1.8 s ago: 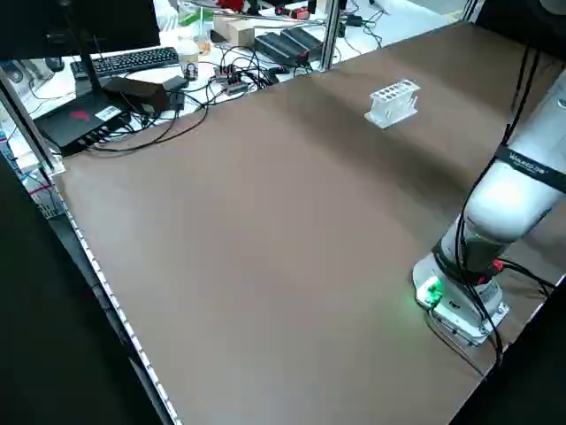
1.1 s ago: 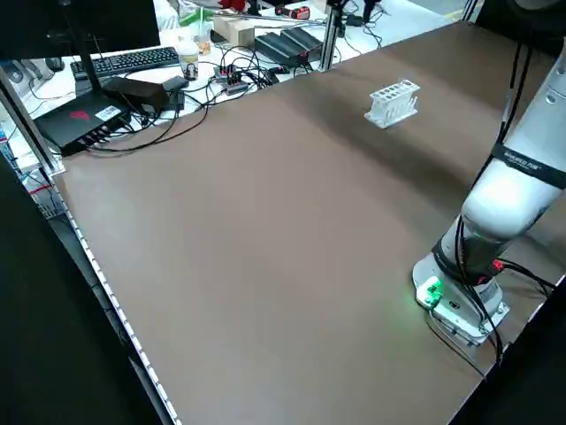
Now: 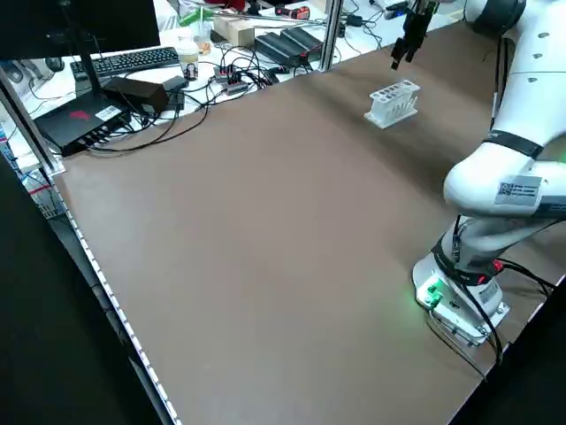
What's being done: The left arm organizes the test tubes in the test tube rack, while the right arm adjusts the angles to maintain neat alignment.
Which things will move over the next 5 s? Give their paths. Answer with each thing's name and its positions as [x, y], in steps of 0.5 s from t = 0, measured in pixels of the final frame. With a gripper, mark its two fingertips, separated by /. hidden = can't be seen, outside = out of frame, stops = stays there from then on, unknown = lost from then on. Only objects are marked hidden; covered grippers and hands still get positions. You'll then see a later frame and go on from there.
left gripper: [394, 69]/[408, 62] [395, 76]/[407, 70] [396, 84]/[406, 78] [397, 90]/[406, 86] [397, 91]/[404, 87] [396, 91]/[403, 87] stops

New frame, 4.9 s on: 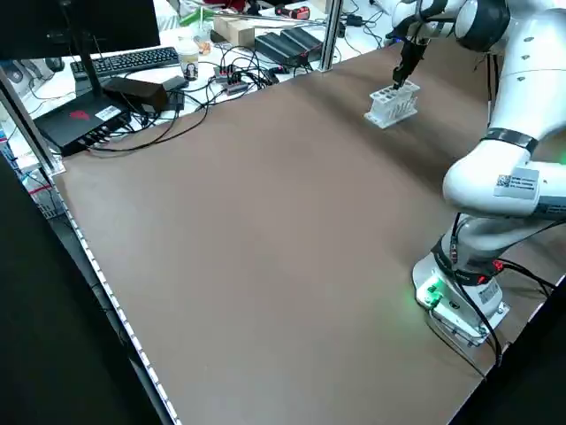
clear test tube: [394, 98] [394, 98] [394, 98] [394, 98] [395, 98] [396, 94] [397, 90] [398, 85] [400, 79] [398, 71] [397, 70]
left gripper: [395, 89]/[400, 87] [395, 89]/[399, 87] [395, 89]/[398, 88] [396, 89]/[398, 88] [396, 88]/[398, 87] [398, 84]/[399, 83] [399, 80]/[401, 79] [400, 75]/[402, 74] [402, 67]/[404, 66] [400, 60]/[402, 59] [398, 59]/[400, 58]

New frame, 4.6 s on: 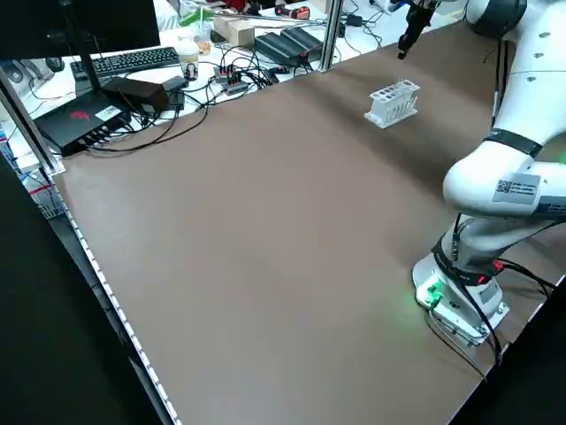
clear test tube: [398, 70] [396, 71] [394, 71] [393, 72] [393, 74] [393, 75] [393, 77] [393, 78] [392, 80] [390, 88] [389, 95]
left gripper: [400, 58]/[402, 58] [398, 59]/[399, 58] [396, 59]/[397, 58] [394, 60]/[395, 59] [394, 62]/[396, 61] [395, 63]/[397, 62] [395, 64]/[398, 62] [394, 64]/[399, 61] [394, 65]/[401, 60] [377, 41]/[391, 34] [364, 22]/[383, 13]

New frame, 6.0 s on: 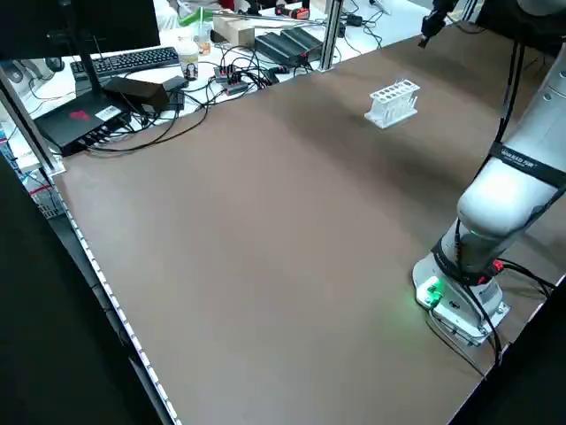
right gripper: [419, 45]/[423, 48] [409, 53]/[412, 56] [399, 62]/[402, 64] [392, 68]/[394, 71] stops

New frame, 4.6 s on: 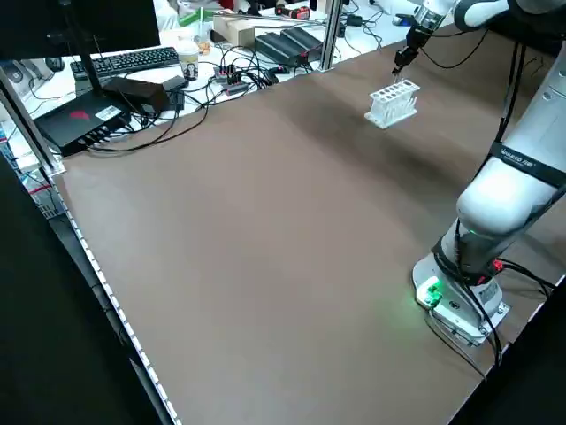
right gripper: [393, 73]/[395, 74] [393, 72]/[395, 74] [393, 72]/[396, 73] [397, 71]/[400, 73] [400, 71]/[404, 73] [405, 74]/[408, 76] [409, 77]/[413, 79] [411, 79]/[415, 80] [409, 78]/[412, 80] stops

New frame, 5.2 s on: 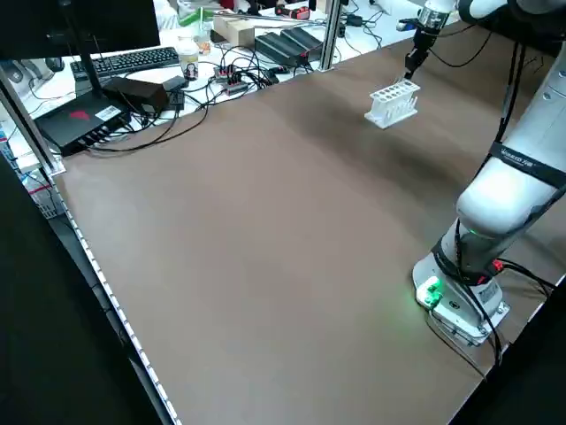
right gripper: [405, 78]/[409, 80] [404, 77]/[408, 79] [404, 77]/[407, 78] [403, 76]/[406, 78] [403, 76]/[405, 78] [402, 76]/[405, 78] [412, 62]/[415, 64] [427, 41]/[430, 43] [441, 20]/[445, 22] outside outside

